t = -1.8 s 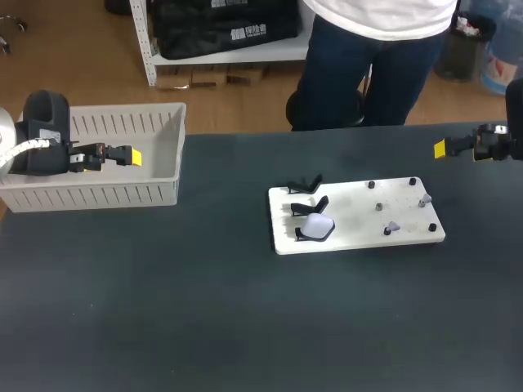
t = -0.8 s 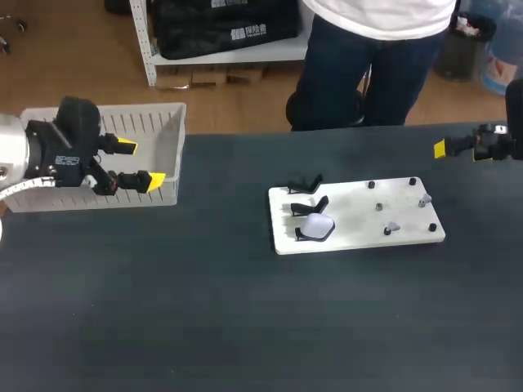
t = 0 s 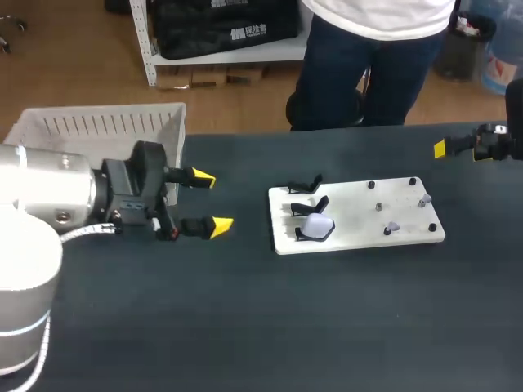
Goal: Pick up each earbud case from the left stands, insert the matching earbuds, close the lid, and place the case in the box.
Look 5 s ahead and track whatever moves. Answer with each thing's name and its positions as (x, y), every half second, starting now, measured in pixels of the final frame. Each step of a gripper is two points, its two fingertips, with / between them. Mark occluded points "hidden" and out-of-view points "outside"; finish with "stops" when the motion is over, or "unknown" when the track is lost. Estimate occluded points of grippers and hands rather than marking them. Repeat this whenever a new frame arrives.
lavender earbud case: (317, 226) (317, 226) (317, 226) (317, 226) (317, 226) (317, 226) (317, 226) (317, 226) (318, 226) (317, 221) (314, 202)
robot's left gripper: (215, 183)/(230, 222) (262, 208)/(274, 248) (285, 214)/(297, 253) (288, 212)/(299, 251) (291, 209)/(300, 245) (300, 216)/(305, 237) (308, 220)/(313, 238) (312, 220)/(316, 237) (316, 223)/(319, 235) (316, 223)/(318, 232) (312, 200)/(314, 210)

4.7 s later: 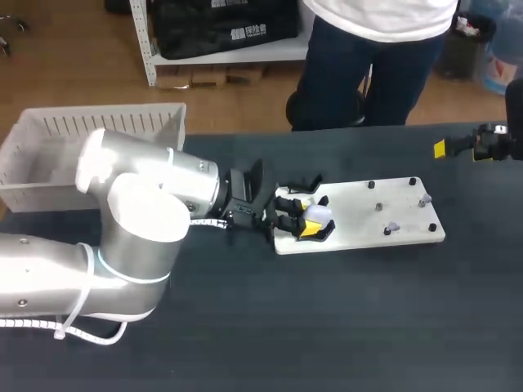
lavender earbud case: (316, 217) (312, 191) (329, 169) (345, 166) (360, 166) (359, 161) (352, 154) (346, 147) stops
robot's left gripper: (315, 216)/(317, 225) (311, 188)/(314, 198) (327, 165)/(329, 175) (353, 161)/(355, 172) (364, 164)/(365, 176) (364, 168)/(366, 179) (352, 153)/(355, 163) (348, 148)/(350, 158) stops
robot's right gripper: (439, 153)/(475, 156) (436, 156)/(472, 158) (405, 170)/(440, 169) (383, 178)/(417, 175) (376, 176)/(409, 173) (382, 167)/(414, 162) (414, 175)/(448, 167) (434, 191)/(474, 184) (432, 206)/(476, 194) (419, 207)/(464, 189) (421, 207)/(444, 195)

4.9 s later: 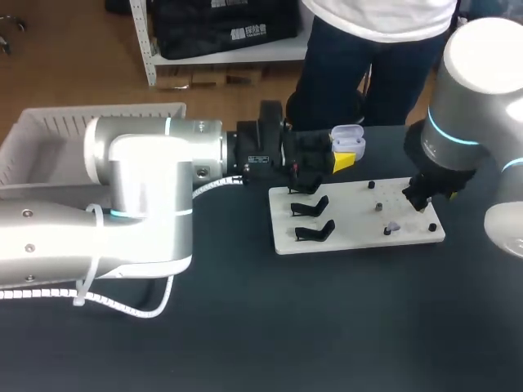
lavender earbud: (426, 199) (426, 199) hidden hidden hidden hidden hidden hidden (432, 154) (425, 150) (409, 145)
robot's right gripper: (423, 208)/(446, 196) (420, 204)/(439, 195) (423, 204)/(438, 197) (424, 205)/(436, 199) (425, 207)/(434, 203) (427, 197)/(434, 194) (431, 176)/(439, 173) (434, 163)/(443, 160) (429, 158)/(439, 157) (424, 156)/(434, 158) (395, 140)/(404, 144)

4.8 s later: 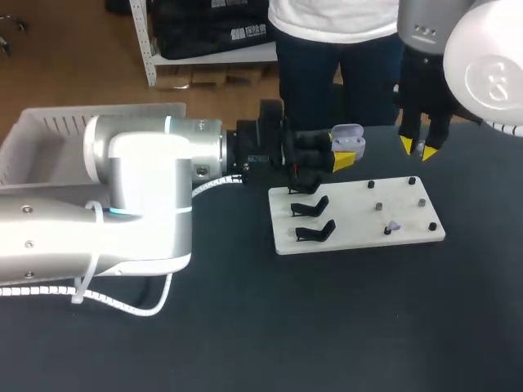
lavender earbud: (420, 148) (392, 141) (365, 134) (354, 132) (353, 135) (354, 136) stops
robot's right gripper: (416, 152)/(425, 156) (375, 125)/(385, 129) (355, 132)/(365, 134) (355, 138)/(365, 140) (354, 138)/(363, 140) (352, 137)/(362, 139) (356, 136)/(365, 138) (356, 136)/(366, 138) (357, 139)/(367, 141) stops

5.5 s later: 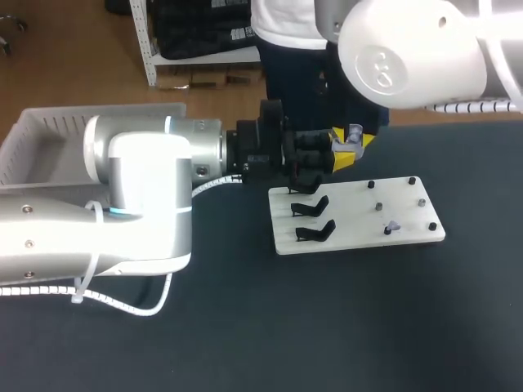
robot's right gripper: (350, 140)/(366, 144) (348, 139)/(365, 142) (353, 147)/(370, 151) (356, 142)/(373, 146) (348, 149)/(396, 155) (356, 160)/(421, 169) (365, 176)/(428, 183) (380, 219)/(440, 226) (382, 231)/(438, 236) (381, 236)/(434, 239) (384, 237)/(427, 239)

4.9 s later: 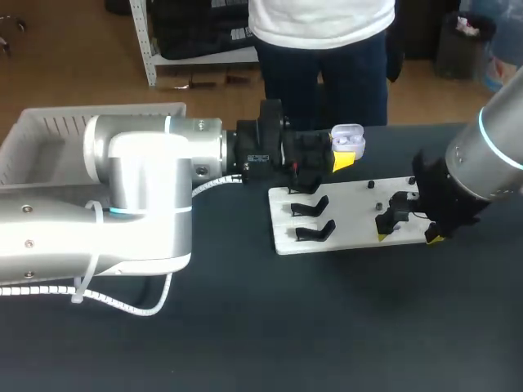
lavender earbud: (393, 226) hidden hidden hidden hidden hidden hidden hidden hidden hidden (346, 136)
robot's right gripper: (382, 238)/(429, 240) (390, 235)/(416, 236) (388, 232)/(408, 233) (390, 232)/(404, 233) (391, 232)/(399, 232) (388, 226)/(395, 226) (397, 224)/(405, 223) (413, 227)/(421, 223) (390, 175)/(398, 172) (358, 142)/(366, 138) (341, 134)/(349, 130)

